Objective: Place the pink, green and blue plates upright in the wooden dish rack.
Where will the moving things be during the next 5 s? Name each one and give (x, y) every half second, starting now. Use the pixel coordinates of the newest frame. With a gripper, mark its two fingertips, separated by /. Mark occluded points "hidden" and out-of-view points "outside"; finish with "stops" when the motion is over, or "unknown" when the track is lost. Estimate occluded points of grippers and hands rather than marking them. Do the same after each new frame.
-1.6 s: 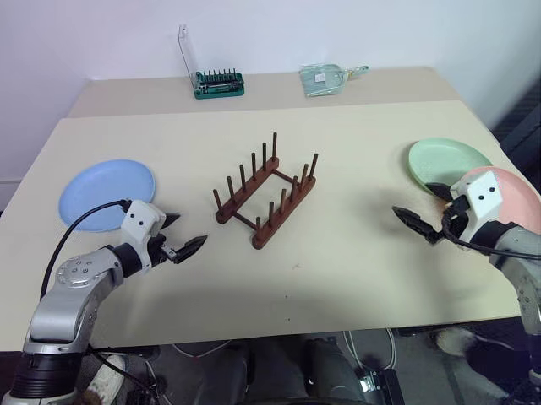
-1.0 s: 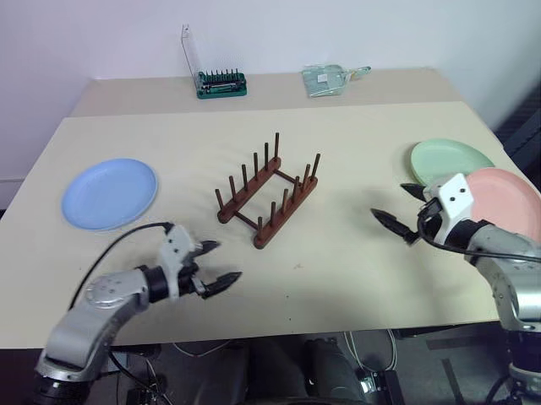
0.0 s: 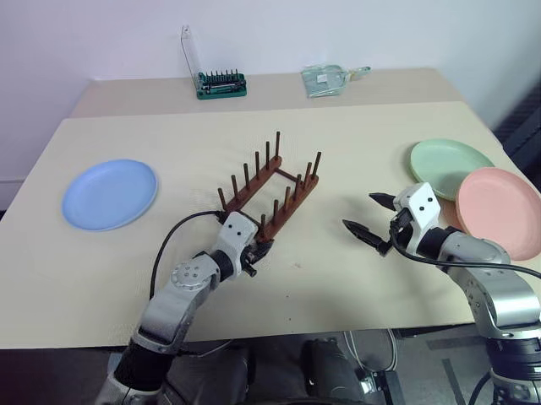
wooden dish rack: (270, 192) (296, 196) (322, 199) (328, 200) (328, 200) (326, 193) (324, 174) stops
left gripper: (245, 226)/(274, 240) (263, 223)/(283, 238) (280, 220)/(291, 236) (285, 226)/(292, 240) (288, 241)/(292, 250) (287, 229)/(290, 235) (279, 203)/(283, 208) (295, 224)/(298, 230) (314, 245)/(315, 253) (307, 242)/(309, 249) (300, 238)/(303, 245)
right gripper: (341, 220)/(369, 194) (351, 239)/(378, 212) (361, 257)/(387, 229) (363, 257)/(384, 233) (369, 255)/(377, 245) (366, 235)/(370, 232) (363, 205)/(366, 202) (405, 219)/(409, 215) (453, 233)/(461, 225) (447, 215)/(461, 201) (440, 197)/(461, 176)

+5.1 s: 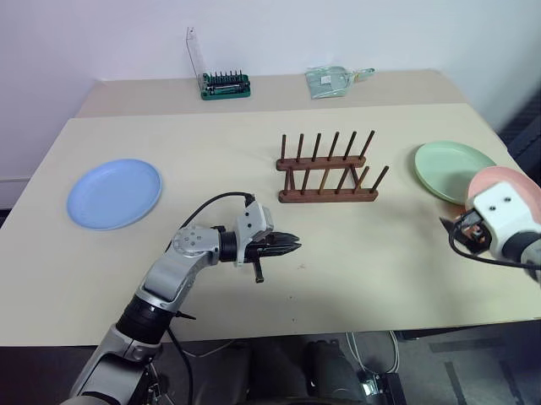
pink plate: (511, 212) (511, 205) (476, 139) (415, 68) (399, 105) (388, 124) (381, 139) (369, 139) (370, 138) (372, 138) (375, 138)
green plate: (459, 173) (457, 171) (456, 170) (456, 170) (456, 170) (456, 170) (456, 170) (445, 166) (448, 164) (482, 112) (460, 41)
blue plate: (114, 194) (111, 196) (109, 197) (109, 197) (109, 197) (109, 197) (109, 197) (100, 202) (100, 202) (102, 201) (106, 199)
right gripper: (439, 218)/(465, 206) (468, 220)/(480, 207) (456, 155)/(470, 143) (409, 67)/(433, 61) (401, 89)/(418, 86) (395, 103)/(410, 101) (402, 103)/(414, 102) (434, 185)/(455, 171) (440, 196)/(453, 182) (459, 144)/(468, 135) (440, 72)/(462, 67)

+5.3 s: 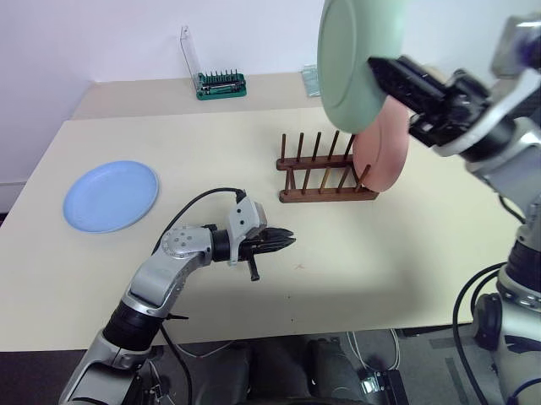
wooden dish rack: (327, 173) (325, 173) (325, 173) (325, 173) (325, 173) (324, 173) (323, 172) (321, 172) (319, 172) (316, 171) (304, 170)
pink plate: (381, 139) (379, 138) (378, 138) (387, 140) (392, 142) (394, 141) (395, 141) (394, 141) (390, 140) (386, 138) (369, 133)
green plate: (361, 52) (356, 102) (343, 97) (341, 124) (337, 140) (337, 140) (336, 139) (335, 139) (331, 139) (328, 138) (314, 136)
blue plate: (111, 197) (107, 198) (107, 198) (107, 198) (107, 198) (105, 198) (102, 197) (140, 167) (186, 130) (232, 94) (234, 65)
left gripper: (294, 233)/(296, 240) (292, 235)/(295, 241) (284, 220)/(287, 226) (279, 219)/(283, 225) (258, 217)/(262, 225) (169, 216)/(175, 225) (79, 214)/(88, 226) (108, 179)/(114, 188) (144, 133)/(149, 140) (180, 87)/(184, 93) (4, 32)/(17, 40)
right gripper: (368, 60)/(399, 56) (354, 98)/(369, 95) (345, 97)/(363, 94) (339, 112)/(360, 103) (328, 124)/(351, 104) (292, 160)/(309, 130) (255, 195)/(266, 156) (251, 180)/(260, 154) (247, 159)/(254, 149) (243, 139)/(249, 144) (241, 121)/(249, 116)

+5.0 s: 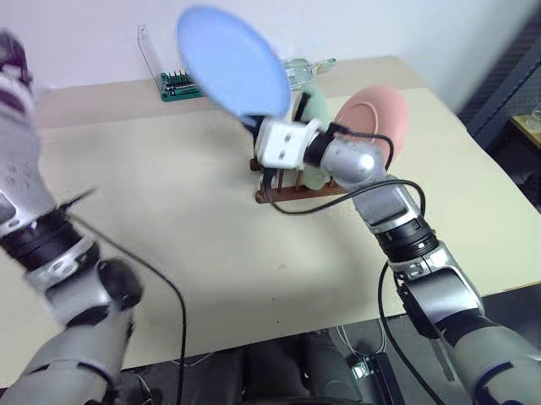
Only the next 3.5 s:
wooden dish rack: (304, 170) (312, 170) (310, 170) (315, 171) (320, 172) (313, 171) (320, 172) (318, 171)
pink plate: (369, 133) (380, 138) (378, 137) (384, 139) (391, 141) (381, 138) (372, 138) (368, 138)
green plate: (314, 136) (322, 138) (321, 138) (327, 138) (332, 139) (323, 138) (332, 139) (328, 139)
blue plate: (234, 65) (264, 69) (279, 108) (285, 123) (290, 139) (281, 142) (291, 142) (287, 142)
left gripper: (4, 32)/(17, 40) (189, 168)/(217, 179) (221, 189)/(243, 208) (233, 195)/(254, 216) (244, 200)/(264, 224) (257, 205)/(274, 231) (254, 208)/(271, 233) (185, 197)/(207, 213)
right gripper: (241, 121)/(249, 116) (253, 79)/(275, 78) (268, 111)/(286, 107) (356, 108)/(368, 103) (445, 105)/(451, 99) (410, 160)/(413, 156) (399, 151)/(402, 146) (440, 207)/(443, 202)

